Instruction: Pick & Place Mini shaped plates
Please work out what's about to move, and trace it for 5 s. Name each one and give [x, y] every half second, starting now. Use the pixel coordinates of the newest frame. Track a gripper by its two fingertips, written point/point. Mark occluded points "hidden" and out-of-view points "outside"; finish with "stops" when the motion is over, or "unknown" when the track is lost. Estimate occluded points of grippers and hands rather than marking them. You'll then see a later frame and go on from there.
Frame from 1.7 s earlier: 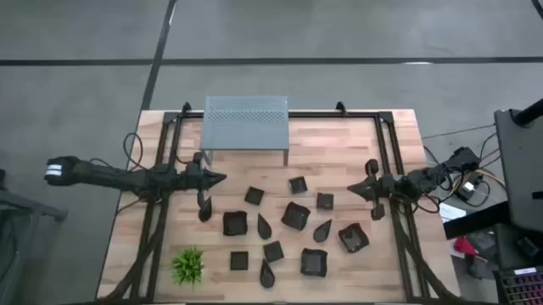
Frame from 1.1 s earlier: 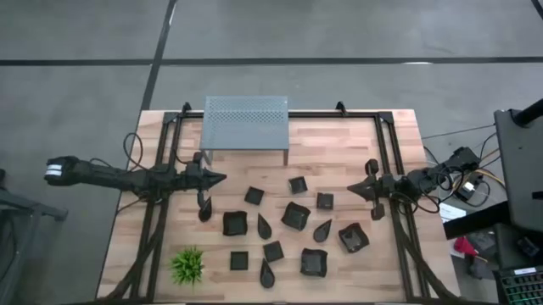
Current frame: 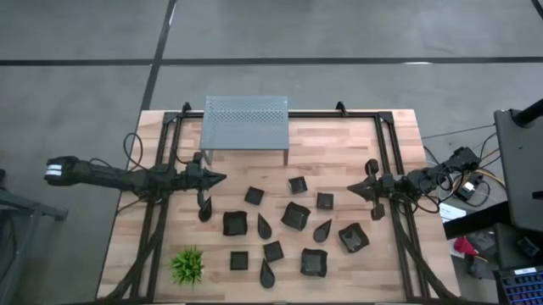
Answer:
robot's left gripper: [227, 177]/[227, 177] [227, 177]/[227, 177] [226, 177]/[226, 177] [226, 169]/[226, 169] [225, 165]/[225, 165] stops
robot's right gripper: [346, 189]/[346, 189] [349, 186]/[349, 186] [350, 174]/[350, 174] [342, 181]/[341, 182] [325, 186]/[325, 188] [329, 193]/[332, 195] [343, 193]/[345, 194] [334, 201]/[337, 202] stops

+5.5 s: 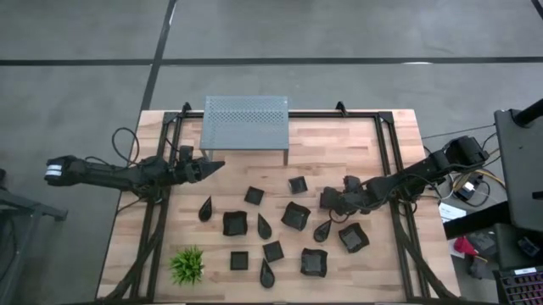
small black square plate: [327, 201] [325, 202] [323, 199] [321, 182] [320, 161] [306, 146] [291, 130] [281, 119] [278, 118] stops
robot's right gripper: [334, 203]/[335, 203] [331, 203]/[331, 203] [329, 200]/[329, 200] [326, 190]/[326, 190] [326, 161]/[326, 161] [310, 138]/[310, 138] [293, 126]/[293, 126] [285, 121]/[285, 121] stops

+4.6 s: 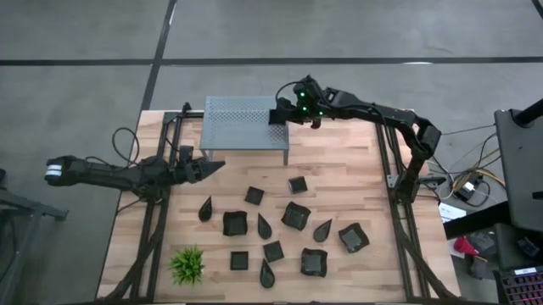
robot's right gripper: [283, 119]/[283, 119] [283, 118]/[283, 118] [283, 118]/[284, 118] [282, 118]/[286, 118] [292, 139]/[295, 139] [300, 168]/[303, 167] [308, 185]/[312, 183] [305, 186]/[309, 184] stops

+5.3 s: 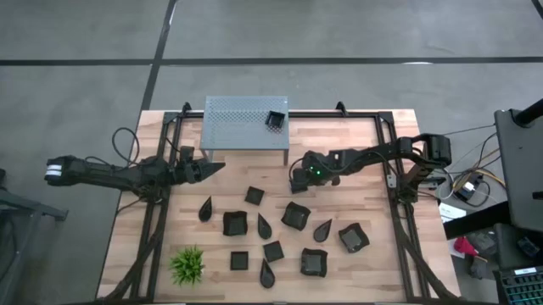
small black square plate: [299, 185] [289, 171] [279, 157] [272, 142] [276, 122] [277, 115] [276, 113] [276, 113] [274, 115] stops
robot's right gripper: [304, 184]/[306, 184] [303, 184]/[303, 184] [288, 181]/[288, 181] [274, 134]/[274, 134] [283, 124]/[283, 124] [283, 118]/[283, 118] [281, 117]/[282, 117] [282, 117]/[282, 117] [281, 116]/[282, 117] [276, 115]/[277, 116] [280, 119]/[281, 120]

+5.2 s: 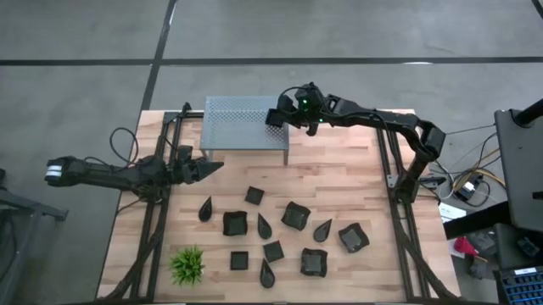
robot's left gripper: [224, 164]/[224, 164] [224, 164]/[224, 164] [224, 164]/[224, 164] [224, 164]/[224, 164] [224, 165]/[224, 165] [224, 165]/[224, 165] [224, 165]/[224, 165] [224, 166]/[224, 166] [223, 177]/[223, 177] [221, 183]/[221, 183] [221, 184]/[221, 184]
robot's right gripper: [280, 119]/[281, 120] [280, 119]/[281, 120] [280, 120]/[281, 121] [278, 118]/[283, 121] [275, 136]/[281, 136] [275, 163]/[279, 162] [275, 190]/[279, 187] [277, 220]/[281, 218] [280, 245]/[285, 244] [275, 255]/[280, 254] [279, 249]/[283, 248]

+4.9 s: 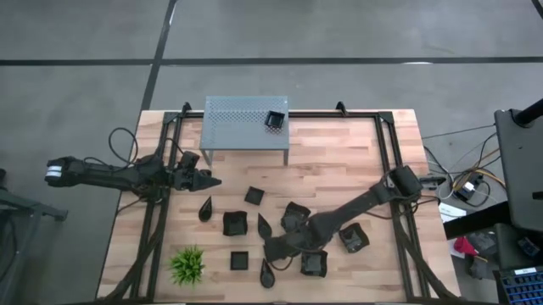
small black square plate: [273, 252] [273, 252] [273, 252] [273, 252] [272, 252] [271, 252] [262, 250] stops
robot's left gripper: [221, 183]/[221, 183] [221, 195]/[221, 195] [214, 197]/[214, 197] stops
robot's right gripper: [279, 250]/[283, 249] [278, 249]/[283, 249] [277, 248]/[282, 247] [278, 249]/[282, 249] [281, 248]/[284, 247] [277, 252]/[280, 251] [269, 250]/[272, 250] [265, 241]/[268, 240] stops

